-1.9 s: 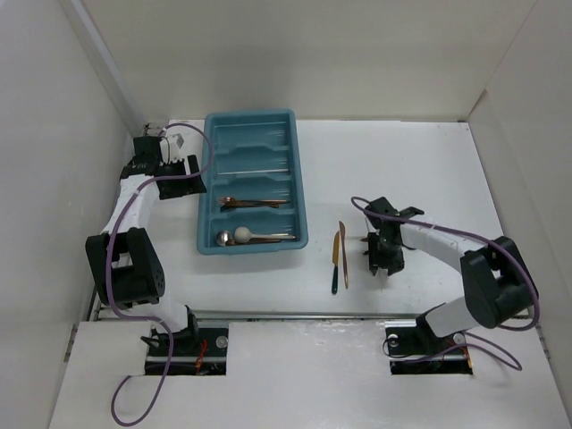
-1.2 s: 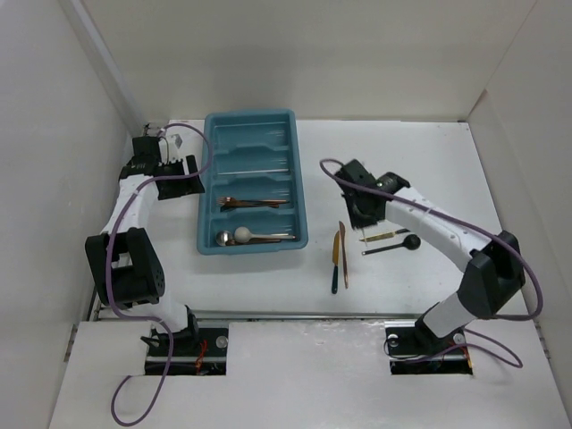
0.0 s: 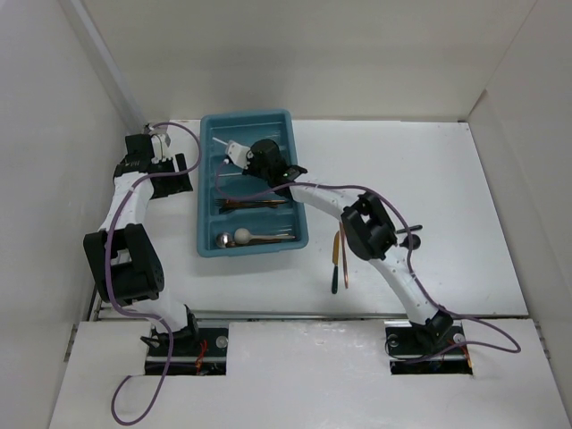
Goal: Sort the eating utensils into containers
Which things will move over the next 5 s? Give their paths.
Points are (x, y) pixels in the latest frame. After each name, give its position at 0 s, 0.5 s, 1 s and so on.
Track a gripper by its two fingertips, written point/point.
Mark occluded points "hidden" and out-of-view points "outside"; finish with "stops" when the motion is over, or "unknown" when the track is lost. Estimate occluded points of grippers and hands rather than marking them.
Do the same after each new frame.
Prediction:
white chopstick: (248, 153) (248, 171) (248, 176) stops
robot's left gripper: (168, 193)/(191, 188) (168, 193)/(191, 188) (165, 181)/(189, 177) (221, 148)/(244, 156) (197, 193)/(222, 196) (180, 217)/(205, 214) (195, 179)/(219, 182) (218, 170)/(241, 176) (209, 175)/(233, 181) (203, 179)/(227, 184) (199, 179)/(224, 184)
robot's right gripper: (259, 160)/(259, 160) (262, 165)/(263, 161) (268, 151)/(287, 130) (375, 169)/(406, 174) (353, 245)/(369, 245) (346, 259)/(362, 257) (383, 225)/(409, 239) (408, 241)/(429, 260) (410, 239)/(426, 254) (407, 236)/(425, 253) (409, 242)/(420, 252)

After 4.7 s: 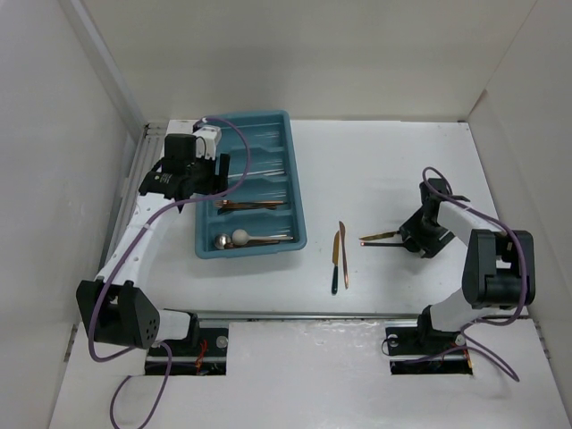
black spoon: (392, 245) (393, 245) (357, 224) (302, 203) (263, 216) (257, 236) (264, 239) stops
gold knife with dark handle: (391, 233) (391, 233) (391, 233) (391, 233) (391, 233) (391, 233) (391, 233) (391, 233) (390, 231) (387, 222) (365, 153)
robot's left gripper: (202, 179)/(226, 184) (199, 179)/(224, 184) (197, 181)/(222, 186) (164, 188)/(193, 183) (161, 190)/(190, 184) (161, 186)/(191, 181) (166, 183)/(195, 179) (166, 178)/(196, 175) (164, 175)/(194, 172) (157, 175)/(189, 174) (155, 182)/(186, 179)
robot's right gripper: (406, 240)/(423, 256) (409, 242)/(420, 252) (413, 223)/(425, 234) (290, 198)/(303, 206) (266, 212)/(279, 219) (262, 211)/(280, 220) (274, 184)/(302, 181) (388, 232)/(397, 207) (400, 234)/(409, 211) (402, 226)/(402, 226) (384, 182)/(384, 181)

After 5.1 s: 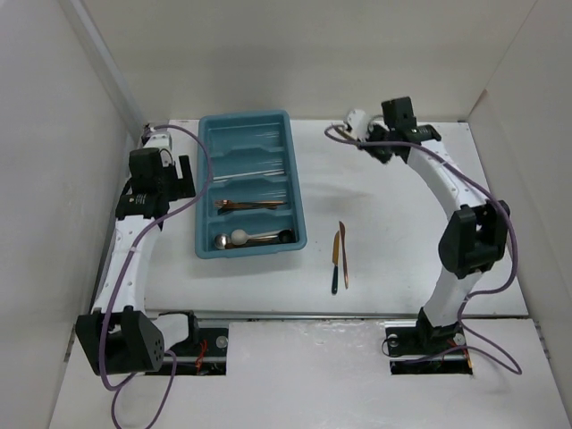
blue cutlery tray: (249, 184) (249, 184) (249, 184) (249, 185) (250, 192) (252, 200) (252, 204) (253, 200) (257, 191) (255, 192) (250, 184)
white chopstick: (248, 176) (248, 176) (249, 176) (249, 176) (255, 181) (260, 188) (264, 192) (263, 188) (261, 181) (253, 182) (250, 175)
black spoon: (265, 239) (265, 239) (265, 239) (263, 241) (259, 250) (257, 259) (256, 263) (258, 260) (267, 249) (271, 248) (266, 239)
gold knife with dark handle: (362, 146) (291, 119) (260, 138) (262, 135) (268, 130) (276, 131) (281, 142) (276, 156) (270, 150) (257, 151) (255, 145)
robot's left gripper: (157, 187)/(188, 184) (180, 213)/(207, 207) (202, 226)/(210, 224) (202, 226)/(208, 225) (200, 225)/(206, 225) (198, 232)/(205, 234) (199, 235)/(206, 236) (200, 228)/(206, 228) (213, 230)/(218, 229) (210, 237)/(216, 236) (205, 229)/(211, 227)
robot's right gripper: (371, 153)/(372, 153) (277, 136)/(277, 135) (265, 141)/(265, 140) (268, 145)/(268, 144) (276, 137)/(277, 136) (279, 136)/(280, 135) (294, 148)/(294, 147) (285, 157)/(298, 140) (328, 210)/(344, 204) (345, 266)/(356, 263) (341, 263)/(346, 262)

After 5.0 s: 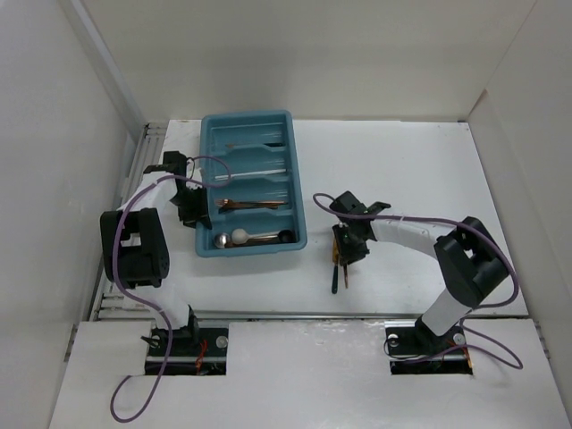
blue cutlery tray: (250, 184) (250, 191) (252, 211) (251, 218) (248, 218) (240, 214) (235, 213) (233, 214) stops
white chopstick: (250, 174) (254, 181) (264, 198) (265, 205) (261, 205) (250, 201) (244, 200) (243, 202) stops
black spoon: (265, 239) (261, 249) (253, 273) (251, 281) (249, 280) (245, 276) stops
gold knife with dark handle: (255, 145) (262, 152) (279, 168) (282, 174) (275, 174) (261, 169) (254, 168) (252, 169) stops
copper knife: (344, 255) (328, 218) (296, 140) (277, 154) (271, 172) (258, 168) (250, 167) (248, 168) stops
gold knife with green handle: (335, 262) (334, 262) (334, 262) (334, 262) (334, 262) (334, 262) (332, 261) (329, 261) hidden (244, 162) (244, 166)
robot's left gripper: (205, 229)/(211, 227) (202, 228)/(208, 227) (197, 241)/(203, 242) (197, 246)/(202, 248) (193, 248)/(198, 249) (184, 250)/(190, 250) (183, 251)/(189, 251) (182, 256)/(189, 255) stops
robot's right gripper: (341, 263)/(346, 262) (351, 249)/(351, 249) (313, 149)/(313, 149) (292, 166)/(292, 166) (298, 173)/(324, 156) (326, 293)/(349, 283) (322, 289)/(340, 283) (327, 267)/(328, 267) (301, 107)/(303, 106) (258, 168)/(259, 164) (259, 154)/(274, 130)

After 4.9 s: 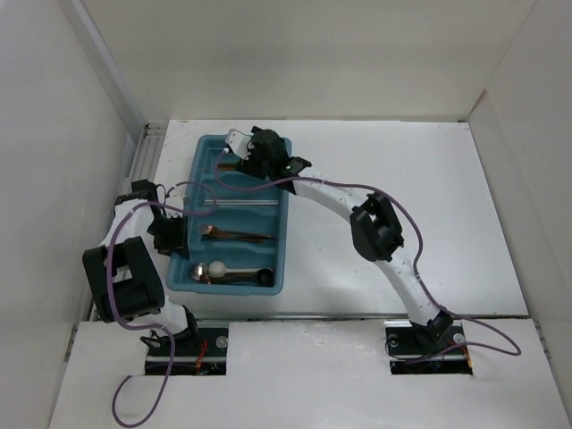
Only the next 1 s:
white chopstick: (241, 203) (233, 203) (227, 203)
gold knife with dark handle: (250, 170) (240, 170) (232, 170)
copper knife: (247, 169) (236, 169) (229, 170)
gold knife with green handle: (247, 166) (235, 167) (228, 167)
robot's left gripper: (182, 257)/(188, 257) (166, 263)/(181, 261) (117, 206)/(155, 201)
robot's right gripper: (257, 161)/(268, 138) (385, 112)/(419, 110) (400, 136)/(434, 139)

